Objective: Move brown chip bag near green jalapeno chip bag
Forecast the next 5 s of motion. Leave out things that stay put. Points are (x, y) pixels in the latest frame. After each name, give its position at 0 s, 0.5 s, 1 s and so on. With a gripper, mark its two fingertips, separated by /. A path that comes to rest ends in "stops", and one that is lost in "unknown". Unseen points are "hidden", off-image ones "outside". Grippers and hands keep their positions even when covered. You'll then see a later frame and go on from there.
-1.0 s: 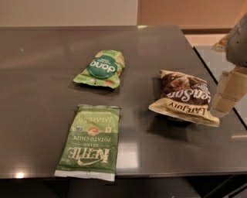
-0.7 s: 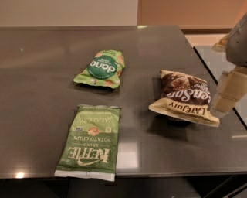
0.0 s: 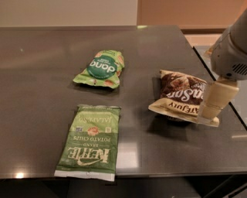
brown chip bag: (184, 97) (184, 97) (184, 97) (185, 98) (187, 98) (186, 95) (181, 96) (162, 99) (144, 103) (139, 107) (135, 110)
robot gripper: (203, 121)/(206, 55) (193, 135)/(194, 71) (189, 142)/(193, 80) (188, 142)/(194, 87) (189, 131)/(196, 93) (189, 113)/(192, 101) (184, 100)/(186, 93) (165, 99)/(168, 92) (147, 103)/(149, 96) (142, 111)/(144, 92) (137, 119)/(138, 89)

